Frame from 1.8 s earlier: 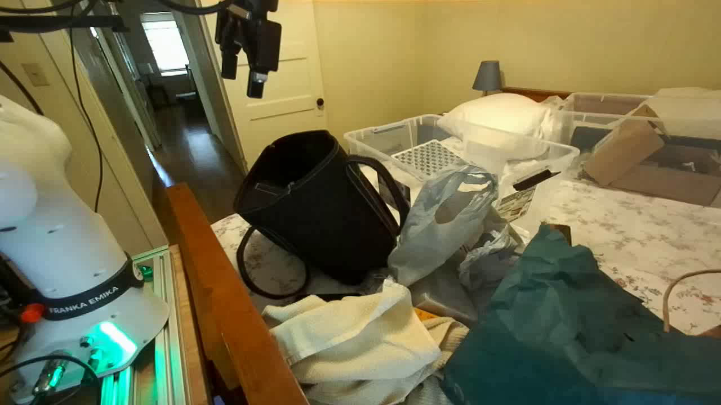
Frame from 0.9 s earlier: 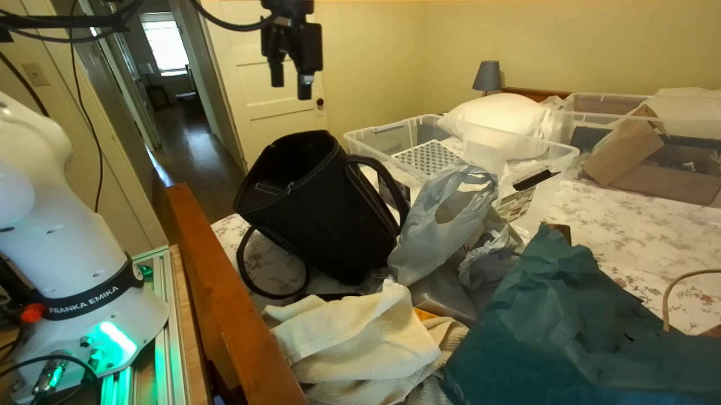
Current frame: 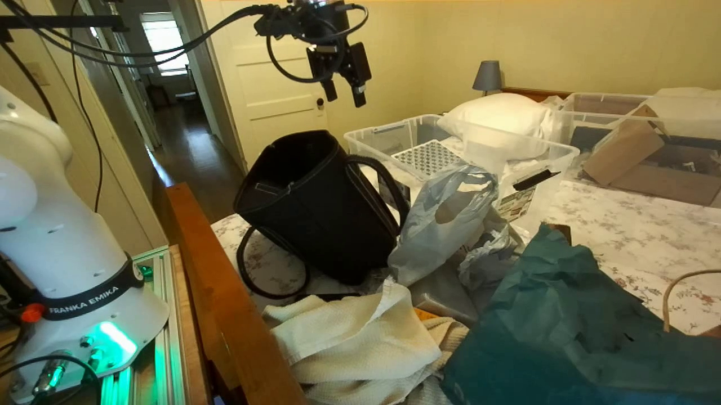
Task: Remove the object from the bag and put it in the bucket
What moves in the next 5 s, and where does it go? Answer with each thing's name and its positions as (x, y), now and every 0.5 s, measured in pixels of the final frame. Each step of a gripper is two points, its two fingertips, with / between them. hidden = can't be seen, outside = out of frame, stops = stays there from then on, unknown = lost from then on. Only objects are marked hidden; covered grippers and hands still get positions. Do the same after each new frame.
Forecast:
gripper: (362, 106)/(336, 101) (335, 126)/(309, 116) (327, 148)/(303, 134) (325, 151)/(301, 136) (306, 165)/(283, 146) (319, 185)/(296, 169) (330, 196)/(305, 182) (353, 201)/(330, 188) (364, 202)/(343, 188) stops

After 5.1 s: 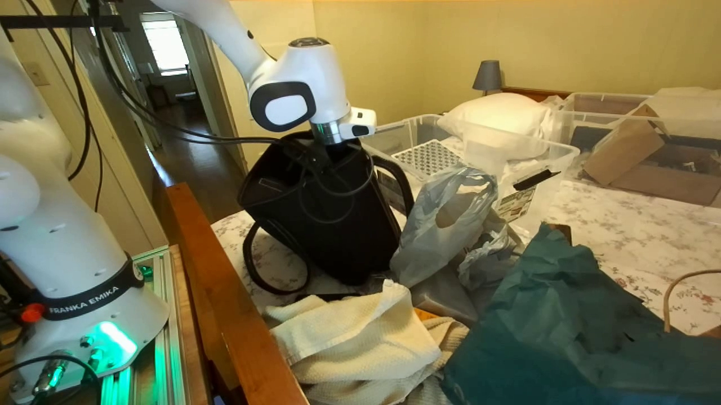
gripper: (364, 202)/(343, 188) (364, 202)/(343, 188) (364, 202)/(343, 188) (364, 202)/(343, 188) (365, 202)/(343, 188) (365, 202)/(343, 188) (365, 202)/(343, 188) (364, 201)/(343, 188) (348, 194)/(328, 181) (333, 207)/(318, 194) (330, 217)/(318, 205)

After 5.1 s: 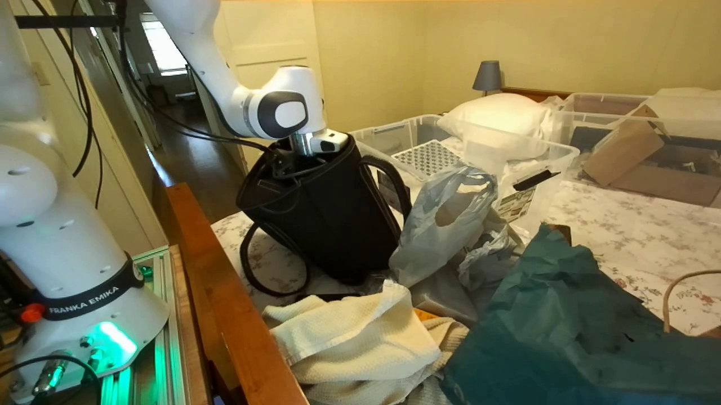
gripper: (331, 218)/(319, 206) (338, 222)/(325, 210) (347, 227)/(330, 214) (342, 227)/(329, 217) (339, 219)/(336, 216) (339, 209)/(337, 208) (333, 202)/(331, 201) (326, 196)/(325, 195) (324, 184)/(323, 184) (325, 181)/(321, 179) (341, 197)/(326, 189)

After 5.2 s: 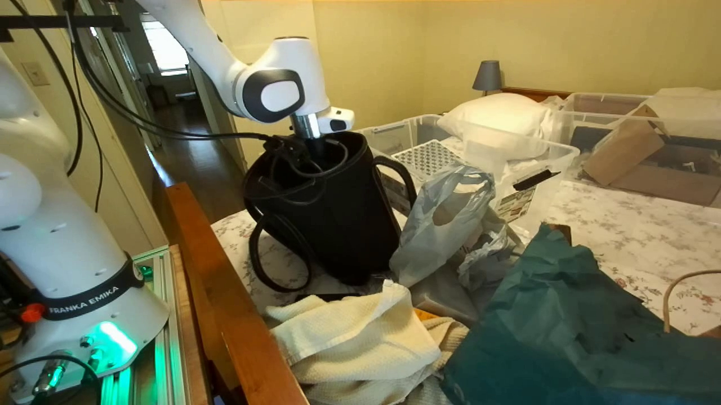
gripper: (342, 202)/(322, 192) (335, 204)/(310, 192) (345, 213)/(319, 198) (349, 214)/(324, 200) (353, 223)/(330, 207) (350, 222)/(330, 209) (348, 220)/(339, 214) (347, 215)/(341, 211) (340, 208)/(336, 205) (334, 198)/(331, 196) (333, 186)/(330, 184)

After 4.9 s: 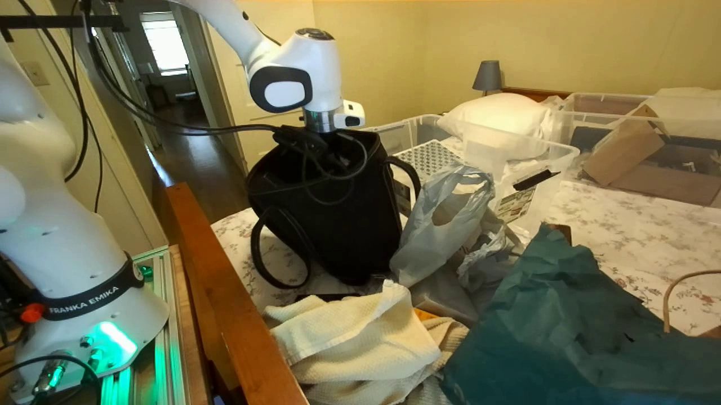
small blue package: hidden hidden (318, 169) (314, 160) (311, 157) (313, 142) (315, 128) (320, 112) (341, 96) (377, 95) (404, 112)
gripper: (333, 187)/(330, 185) (327, 173)/(324, 172) (322, 157)/(319, 156) (316, 153)/(314, 151) (314, 152)/(312, 151) (320, 145)/(318, 144) (318, 127)/(316, 126) (319, 103)/(317, 102) (341, 85)/(338, 84) (380, 87)/(377, 86) (408, 99)/(405, 99)

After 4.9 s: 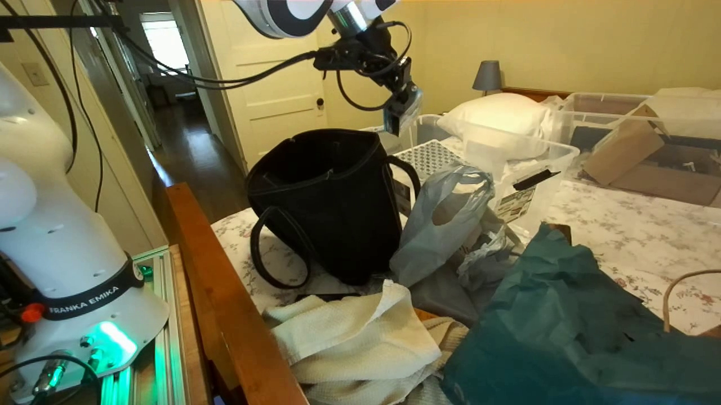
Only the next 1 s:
small blue package: (402, 109) (413, 128) hidden
gripper: (405, 98)/(402, 98) (420, 101)/(414, 101) (434, 92)/(411, 92)

